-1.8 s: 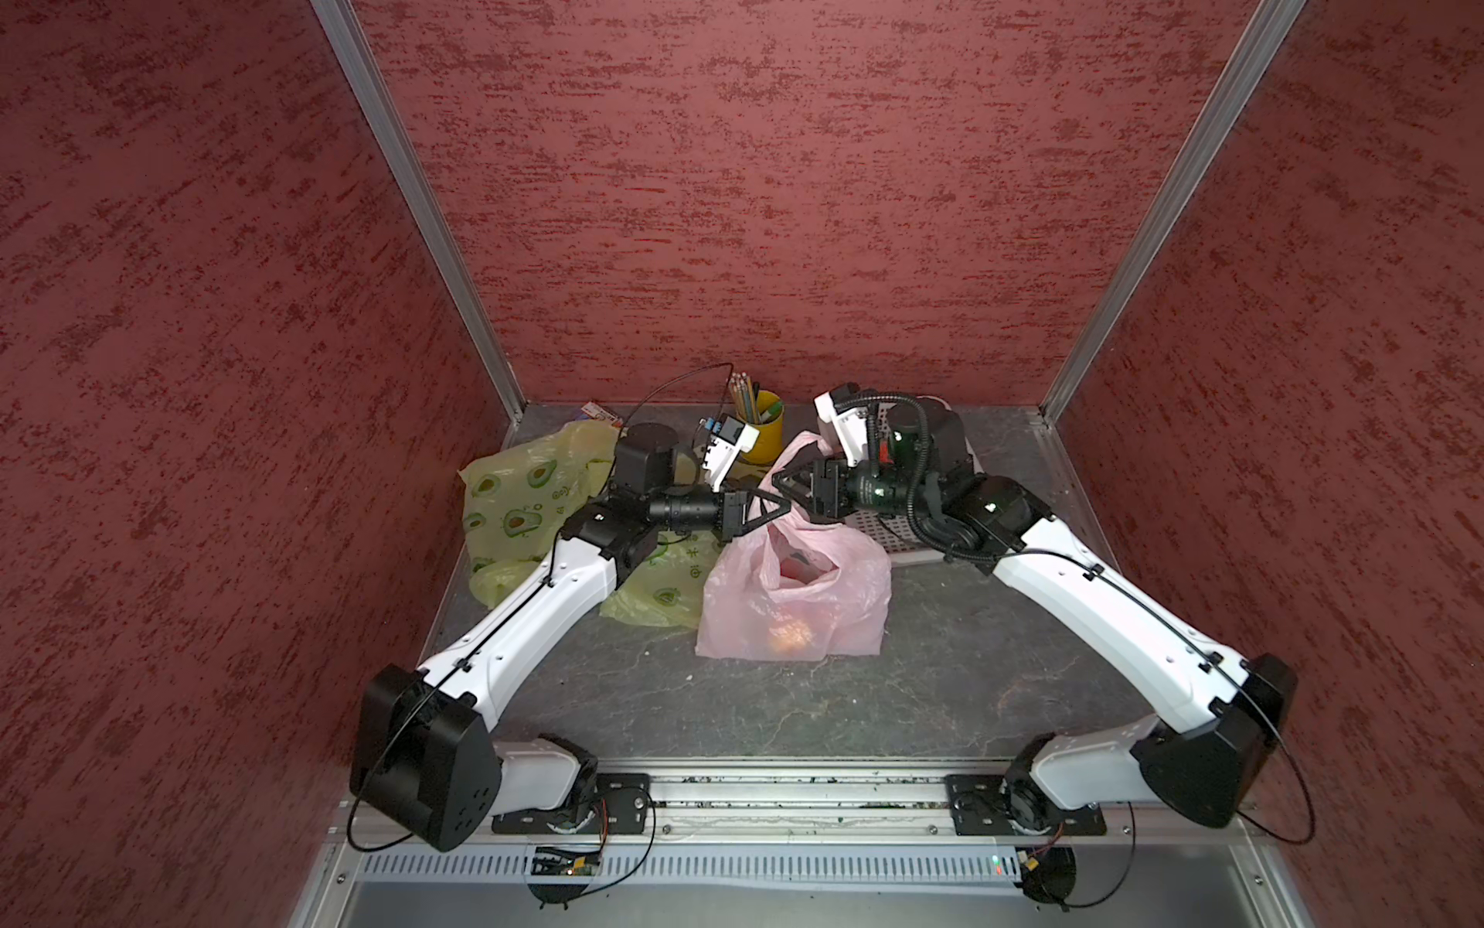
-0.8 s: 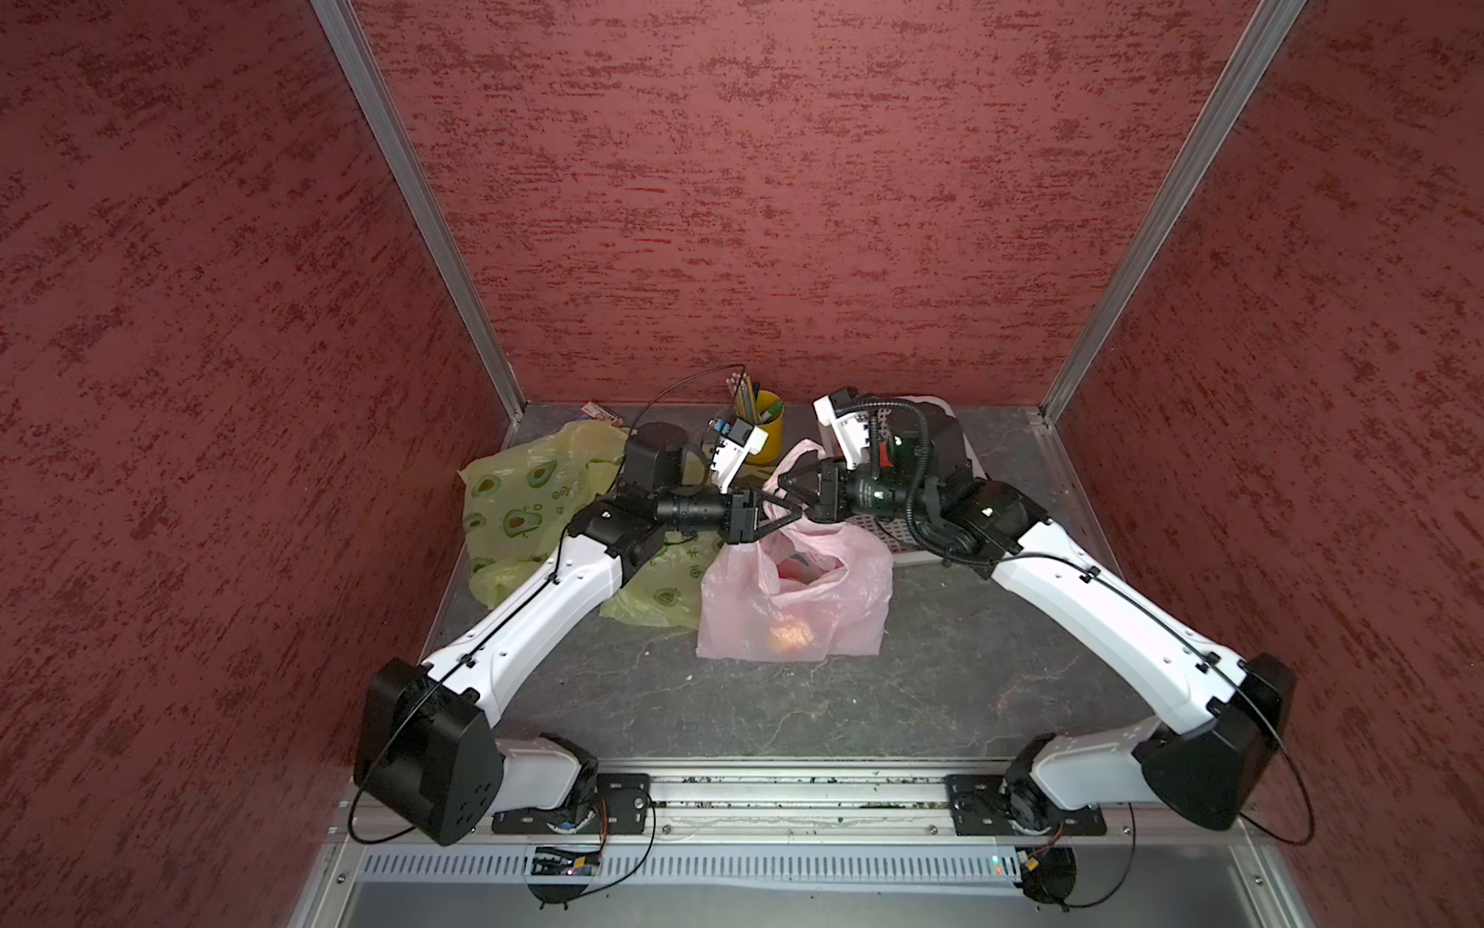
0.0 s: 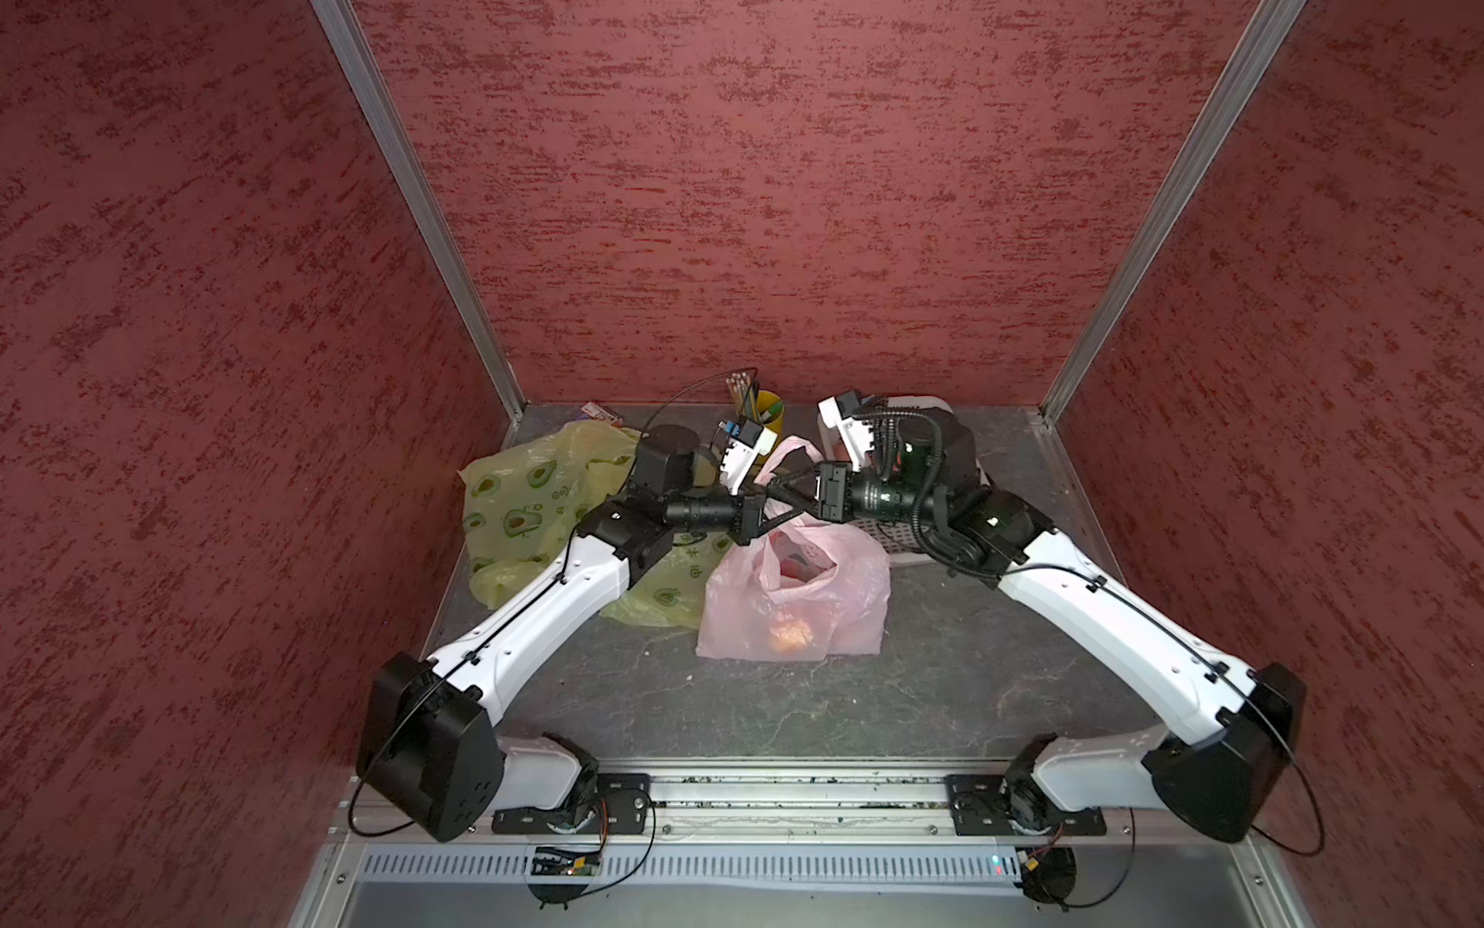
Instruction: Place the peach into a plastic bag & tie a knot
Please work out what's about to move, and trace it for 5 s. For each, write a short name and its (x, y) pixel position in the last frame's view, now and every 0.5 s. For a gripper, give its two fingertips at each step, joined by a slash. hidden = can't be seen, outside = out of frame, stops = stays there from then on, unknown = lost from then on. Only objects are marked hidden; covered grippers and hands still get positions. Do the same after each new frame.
robot's right gripper: (773, 483)/(781, 482) (798, 426)/(830, 422) (777, 445)/(801, 443) (777, 438)/(799, 436) (788, 436)/(788, 436) (809, 446)/(809, 446) (829, 443)/(829, 443) (827, 455)/(827, 455) (773, 523)/(773, 523) stops

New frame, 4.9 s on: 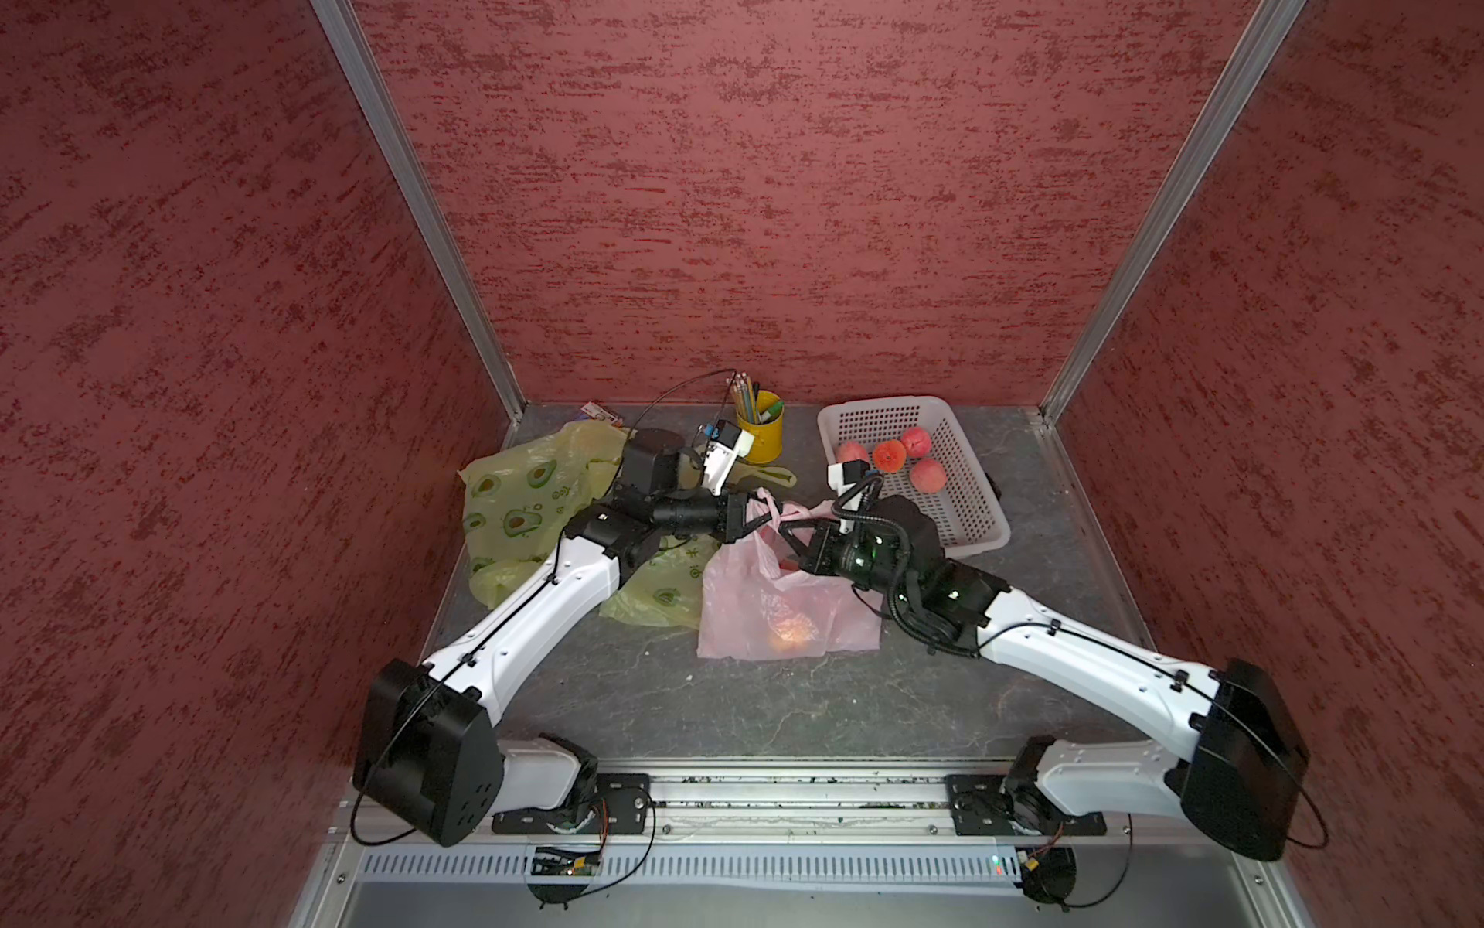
robot's right gripper: (781, 527)/(781, 527) (790, 517)/(790, 517) (786, 521)/(786, 521) (778, 528)/(778, 528) (776, 514)/(787, 514) (811, 478)/(843, 455) (780, 522)/(800, 501) (778, 527)/(793, 511) (766, 538)/(779, 527) (777, 528)/(778, 528) (779, 530)/(779, 530)

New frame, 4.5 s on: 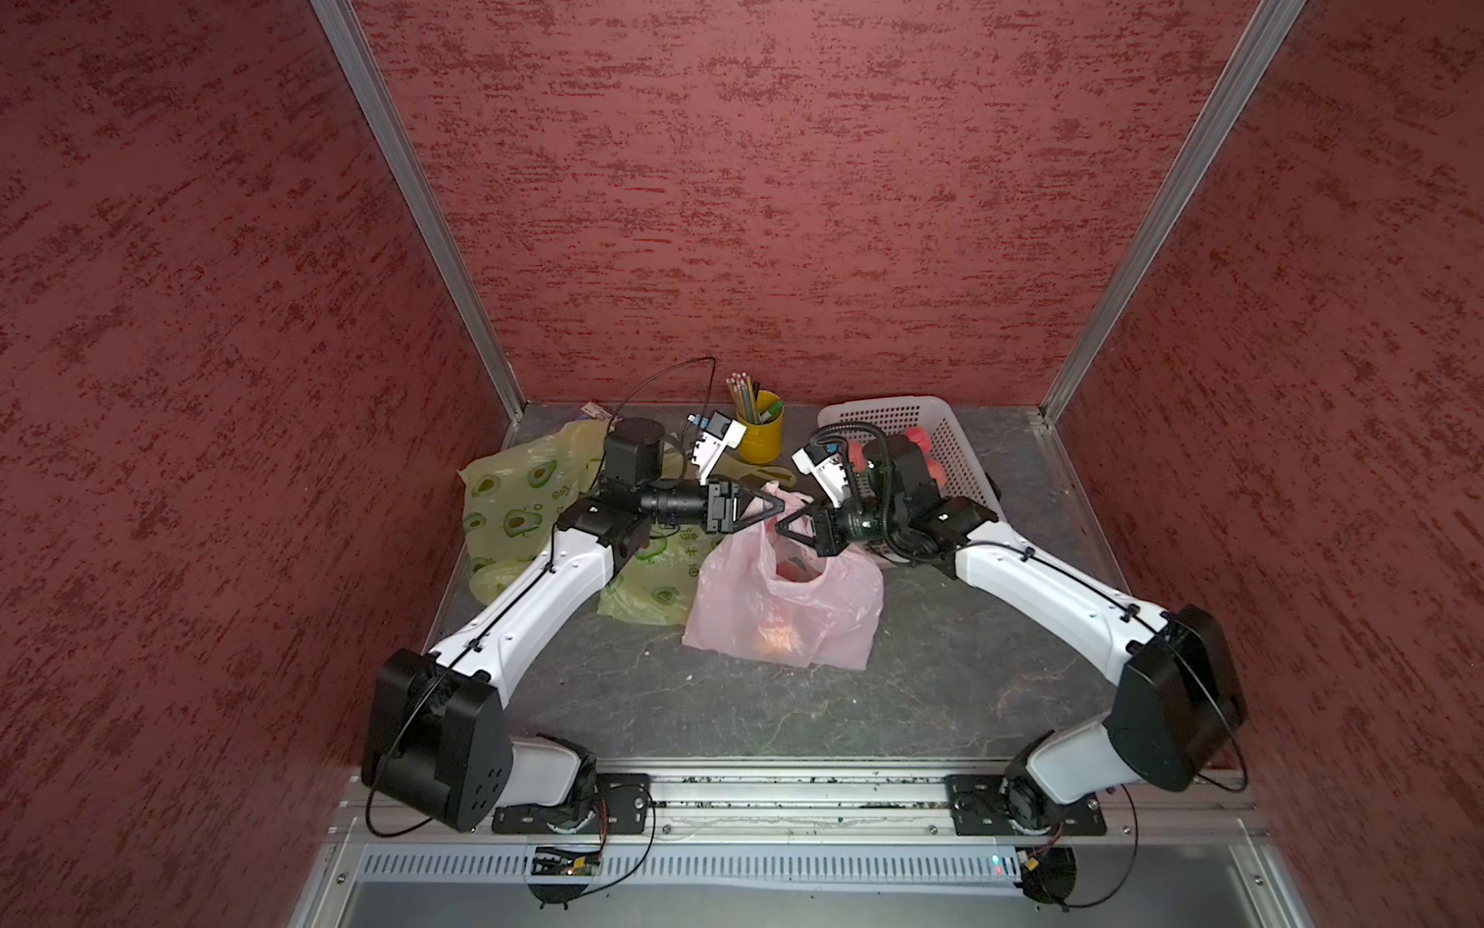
robot's left gripper: (775, 502)/(782, 507) (762, 512)/(778, 520) (767, 529)/(784, 539) (766, 528)/(786, 540) (763, 518)/(785, 544) (786, 532)/(786, 532) (778, 528)/(778, 528) (782, 537)/(782, 537) (795, 545)/(795, 545) (823, 548)/(823, 548) (833, 526)/(833, 526)
robot's right gripper: (777, 528)/(778, 528) (779, 530)/(779, 530) (777, 526)/(777, 526) (782, 526)/(782, 526) (779, 524)/(779, 524) (780, 525)/(780, 525) (783, 523)/(787, 519) (792, 510)/(795, 508) (798, 498)/(798, 498) (787, 489)/(787, 489) (766, 471)/(766, 471)

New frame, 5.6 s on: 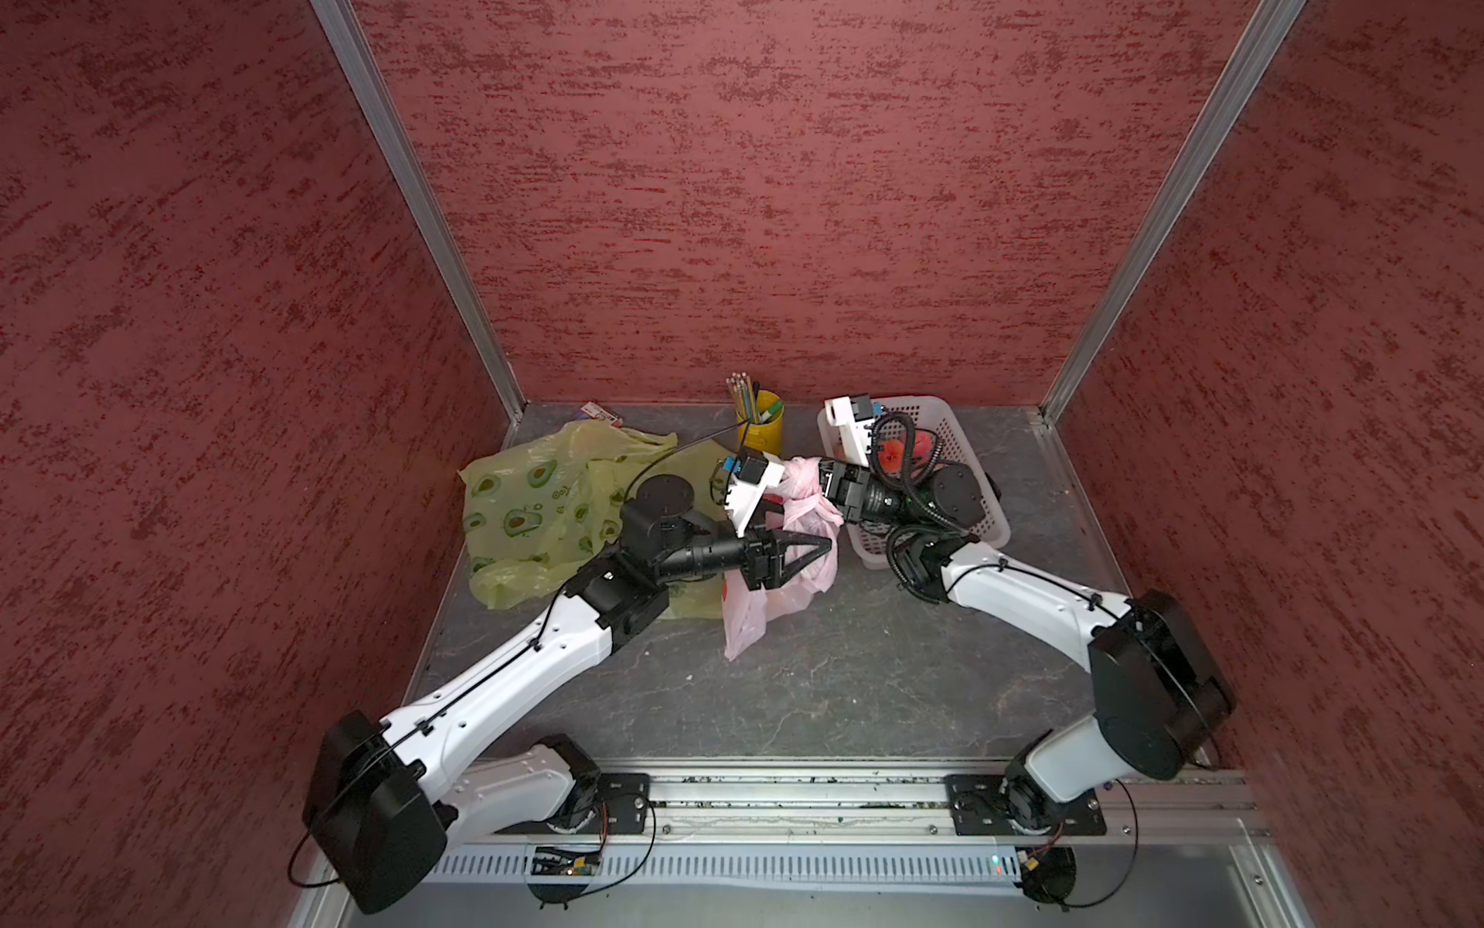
pink plastic bag: (777, 557) (791, 580) (819, 583) (846, 587) (820, 578) (852, 588) (808, 582) (804, 580) stops
robot's left gripper: (812, 519)/(829, 543) (777, 540)/(799, 574) (745, 482)/(760, 495) (824, 511)/(835, 523) (807, 502)/(821, 519) (819, 519)/(832, 537) (799, 524)/(815, 543) (725, 490)/(753, 507) (751, 476)/(785, 500) (795, 473)/(836, 498) (801, 476)/(836, 497)

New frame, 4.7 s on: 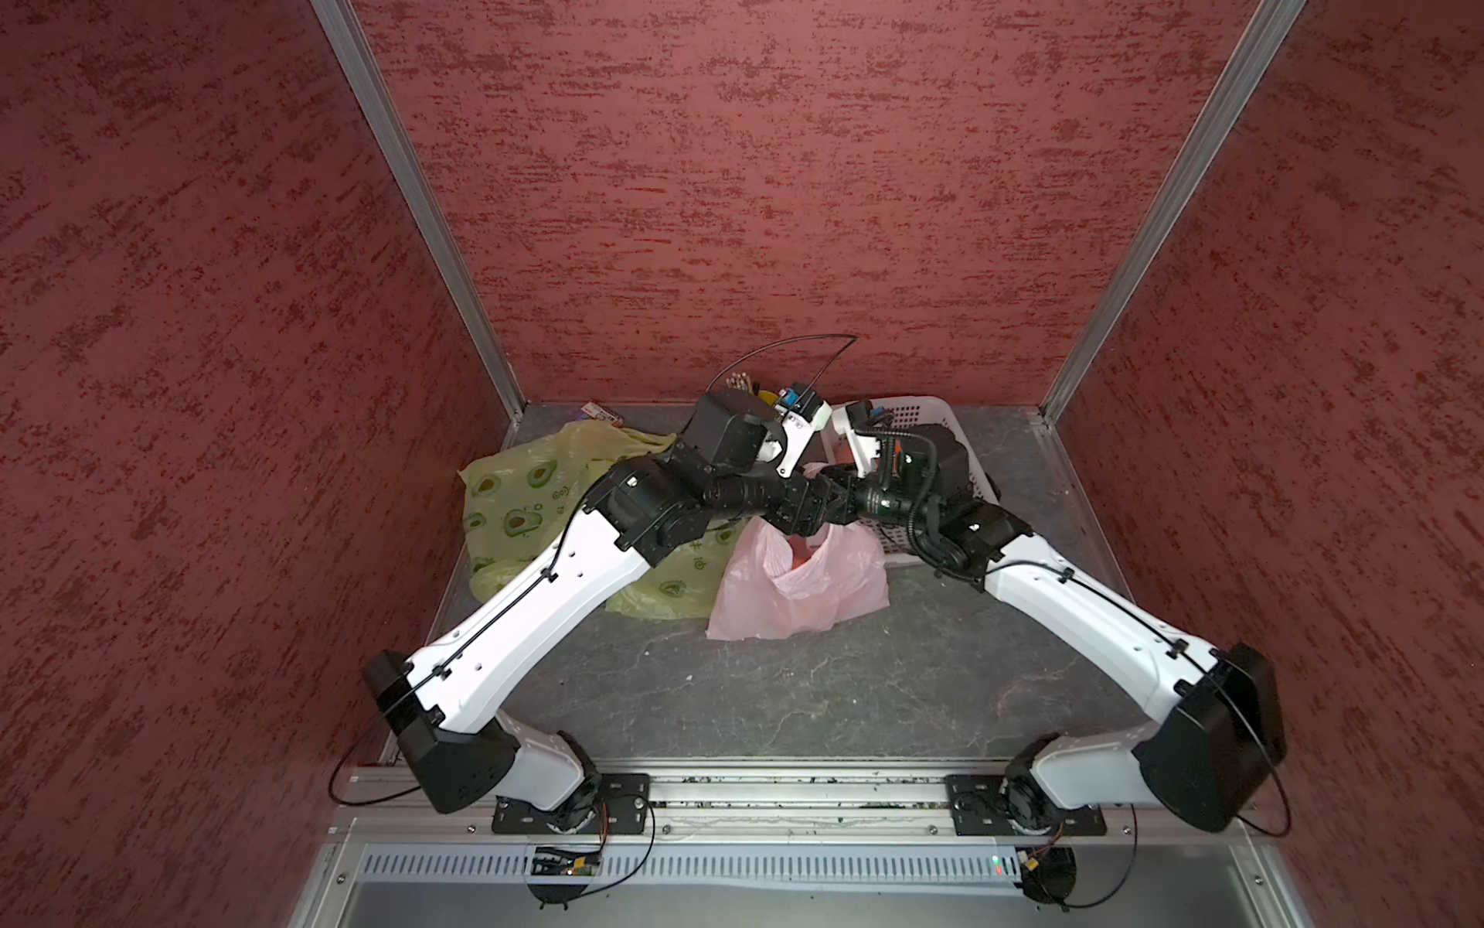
robot's left gripper: (805, 472)/(844, 495) (768, 478)/(804, 495) (780, 476)/(818, 495) (783, 490)/(811, 503) (784, 493)/(795, 498) (791, 500)/(791, 500) (780, 501)/(780, 501) (780, 500)/(780, 500) (768, 494)/(768, 494) (769, 497)/(770, 497) (761, 498)/(777, 502)
robot's right gripper: (787, 482)/(787, 482) (784, 488)/(784, 488) (781, 490)/(781, 490) (780, 489)/(780, 489) (779, 497)/(779, 497) (784, 505)/(801, 496) (809, 494)/(830, 480) (813, 485)/(813, 485) (772, 543)/(772, 543) (763, 535)/(763, 535) (764, 532)/(764, 532)

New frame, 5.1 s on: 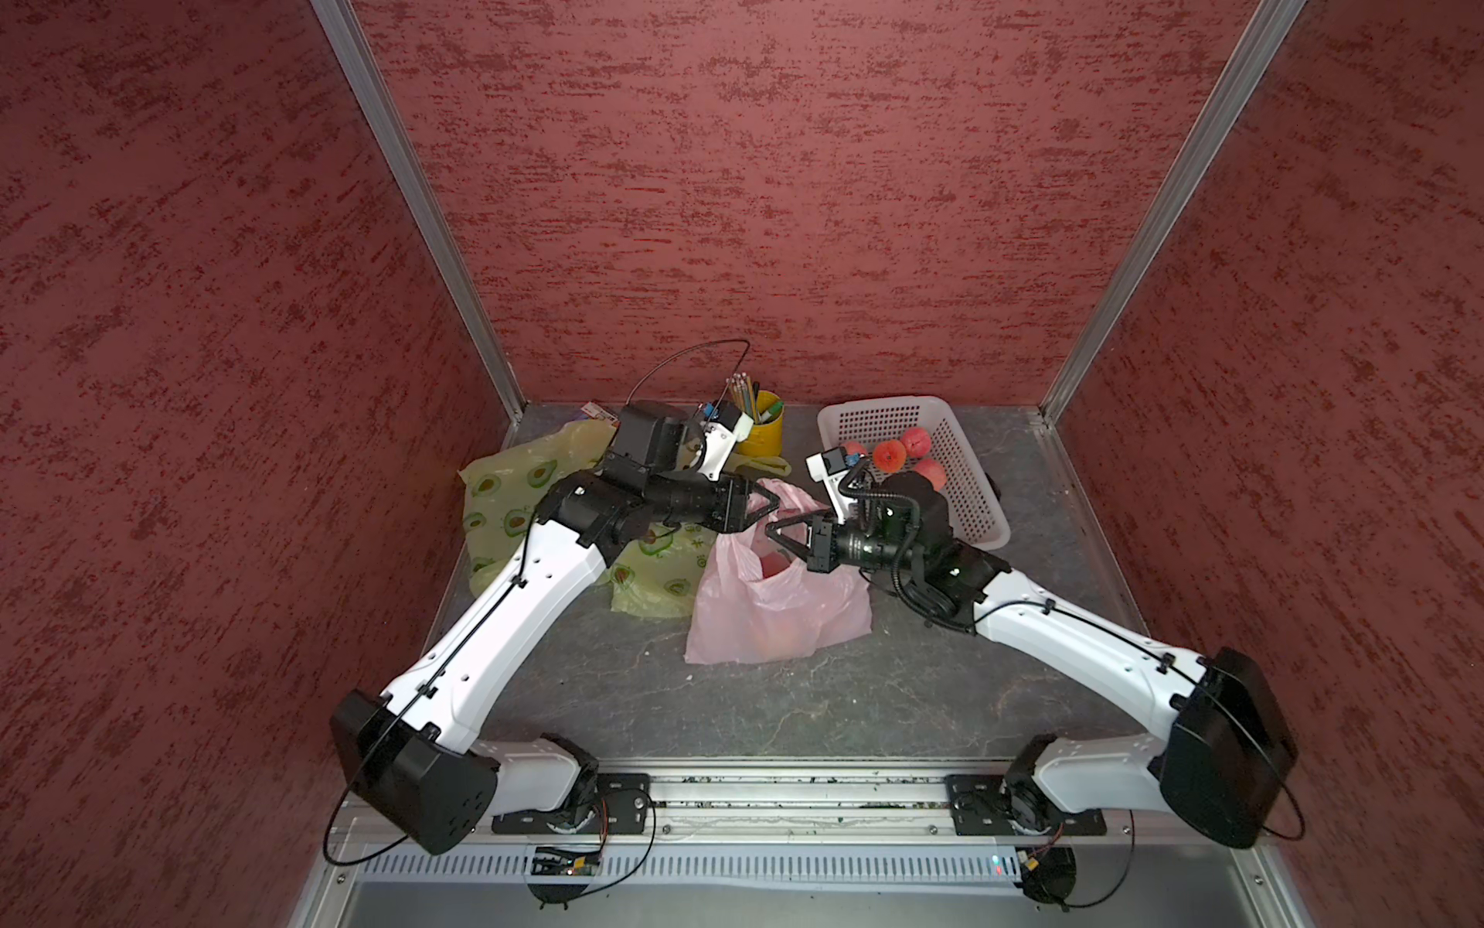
robot's right gripper: (764, 532)/(764, 532) (760, 539)/(760, 539) (757, 549)/(757, 549) (771, 541)/(787, 525) (763, 494)/(786, 451) (760, 539)/(771, 507) (767, 539)/(776, 521) (766, 530)/(779, 512) (772, 522)/(785, 506) (768, 518)/(795, 477) (745, 538)/(769, 500)

